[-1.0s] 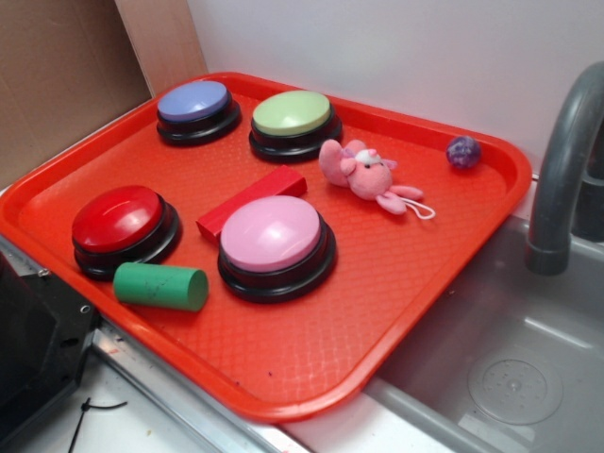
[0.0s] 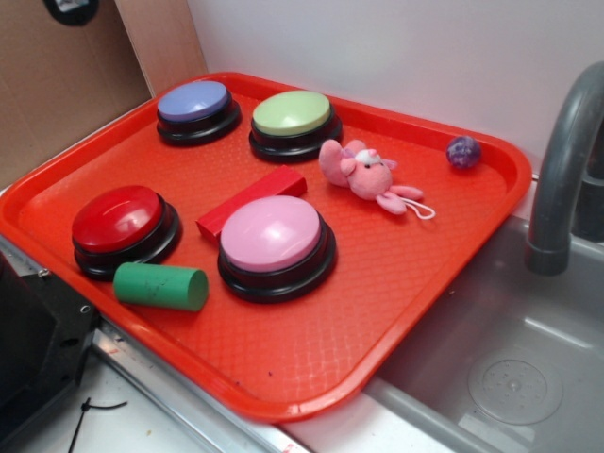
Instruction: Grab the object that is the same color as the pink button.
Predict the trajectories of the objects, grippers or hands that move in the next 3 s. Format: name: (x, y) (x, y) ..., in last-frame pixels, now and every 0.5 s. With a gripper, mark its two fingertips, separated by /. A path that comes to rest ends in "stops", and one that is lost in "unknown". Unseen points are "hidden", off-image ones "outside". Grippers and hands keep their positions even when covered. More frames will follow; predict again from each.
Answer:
pink plush bunny: (366, 176) (366, 176) (366, 176) (367, 175) (371, 172) (380, 169) (385, 167)
robot's right gripper: outside/(84, 2) outside/(195, 43) (299, 41)/(275, 91) (351, 107)/(327, 150) (380, 150)/(355, 193) (391, 170)/(371, 204) (357, 155)/(348, 178)

